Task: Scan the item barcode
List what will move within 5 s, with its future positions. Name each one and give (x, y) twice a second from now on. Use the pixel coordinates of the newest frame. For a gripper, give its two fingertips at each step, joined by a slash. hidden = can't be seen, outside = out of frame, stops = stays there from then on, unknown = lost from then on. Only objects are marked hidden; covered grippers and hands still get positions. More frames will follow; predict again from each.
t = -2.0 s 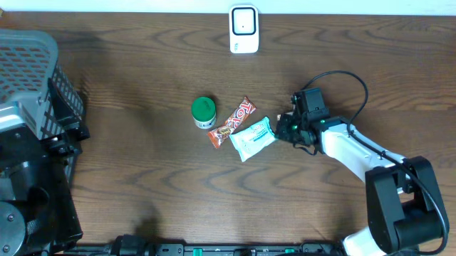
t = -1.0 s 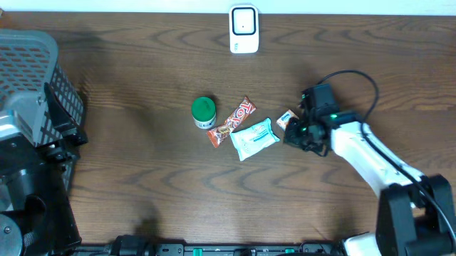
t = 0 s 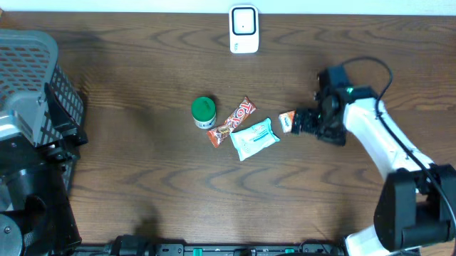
small orange packet: (291, 122) (293, 122) (294, 122) (296, 127) (289, 133) (277, 132) (265, 114) (255, 51) (252, 6) (253, 16) (258, 18)
robot's left gripper: outside/(42, 87) outside/(42, 87) outside/(42, 87) outside/(42, 87) outside/(43, 87) outside/(42, 87) outside/(43, 87) outside/(49, 90) stops
robot's right gripper: (292, 128)/(324, 136) (282, 114)/(315, 112) (279, 122)/(309, 119) (285, 121)/(303, 119) (278, 126)/(296, 128) (263, 135)/(279, 143) (257, 111)/(269, 116) (250, 39)/(264, 37) (244, 4)/(260, 1) (246, 21)/(260, 20) (278, 5)/(294, 6)

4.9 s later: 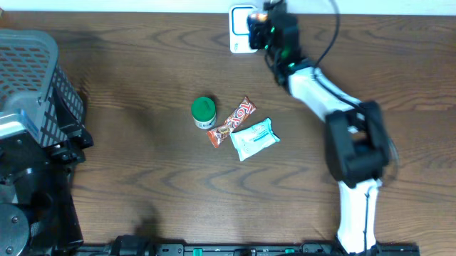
small orange packet: (258, 18) hidden (427, 117) (430, 127) (430, 127) (430, 127) (430, 127) (430, 127) (430, 127) (430, 127) hidden
light teal wipes pack: (254, 139) (254, 139) (254, 139) (254, 139) (254, 139) (254, 139) (254, 139) (262, 136) (275, 130) (256, 139) (262, 135)
robot's left gripper: outside/(50, 91) outside/(25, 126) outside/(23, 130) outside/(23, 130) outside/(23, 130) outside/(23, 130) outside/(23, 130) outside/(23, 130) outside/(18, 140) stops
robot's right gripper: (256, 14)/(270, 14) (411, 39)/(426, 46) (428, 106)/(443, 118) (427, 91)/(455, 117) (310, 84)/(342, 94) (231, 150)/(261, 131) (228, 156)/(253, 136) (237, 146)/(260, 131) (267, 137)/(267, 137) (237, 138)/(237, 138) (253, 122)/(253, 122)

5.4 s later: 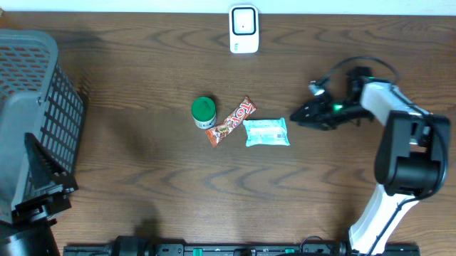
light teal wipes pack: (266, 132) (267, 132) (275, 143) (284, 149) (286, 149) (285, 143) (286, 133) (286, 130) (285, 131) (280, 133) (274, 135)
robot's left gripper: outside/(24, 137) outside/(27, 135) outside/(25, 135) outside/(24, 135) outside/(21, 135) outside/(20, 135) outside/(20, 135) outside/(20, 135) outside/(19, 135) outside/(9, 154) outside/(6, 163)
robot's right gripper: (291, 117)/(298, 121) (284, 112)/(284, 112) (249, 127)/(249, 127) (286, 144)/(286, 144) (292, 152)/(292, 152) (288, 167)/(288, 167) (303, 132)/(303, 132) (291, 126)/(318, 130) (287, 132)/(306, 134) (287, 139)/(287, 139) (295, 134)/(295, 134)

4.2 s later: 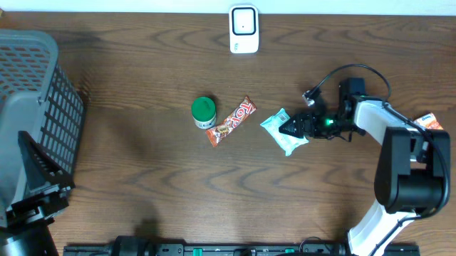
light teal wipes pack: (284, 132) (278, 134) (271, 136) (272, 110) (274, 77) hidden (255, 18) (264, 26) (280, 36) hidden (284, 38)
robot's left gripper: outside/(18, 135) outside/(5, 163) outside/(6, 163) outside/(7, 163) outside/(7, 163) outside/(12, 162) outside/(17, 161) outside/(21, 160) stops
robot's right gripper: (280, 132)/(296, 133) (289, 143)/(289, 143) (286, 132)/(286, 132) (279, 148)/(279, 148) (278, 85)/(278, 85) (289, 19)/(289, 19) (262, 10)/(262, 10) (263, 34)/(263, 34) (264, 34)/(264, 34) (305, 40)/(331, 18) (299, 39)/(325, 44)

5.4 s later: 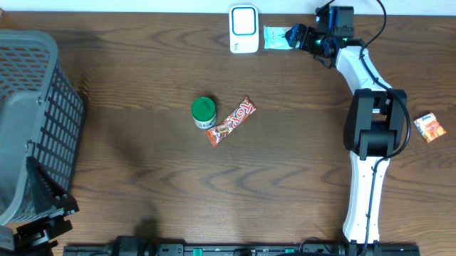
light teal wipes pack: (284, 38) (284, 38) (278, 39) (294, 54) (313, 68) hidden hidden (442, 186) stops
robot's right gripper: (288, 32)/(311, 40) (287, 29)/(309, 36) (282, 32)/(300, 36) (281, 50)/(281, 50) (402, 60)/(402, 60) outside (450, 103)/outside (294, 81)/(329, 86) (210, 141)/(242, 128) (205, 144)/(233, 128) (212, 137)/(228, 127)

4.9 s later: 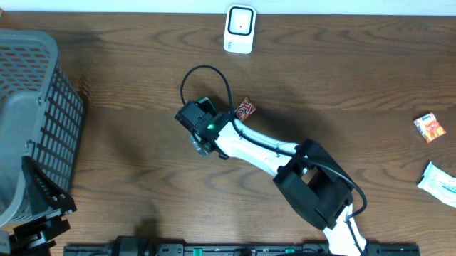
red candy bar: (231, 122) (242, 125) (258, 112) (253, 130) (252, 139) (252, 141) (252, 141) (255, 145) (261, 148) (261, 149) (262, 154)
robot's right gripper: (206, 139)/(232, 124) (230, 136)/(230, 136) (259, 108)/(259, 108) (249, 130)/(249, 130) (287, 141)/(296, 145) (280, 134)/(280, 134) (243, 130)/(243, 130) (240, 141)/(240, 141) (259, 144)/(281, 133) (265, 161)/(282, 149) (266, 162)/(270, 159)

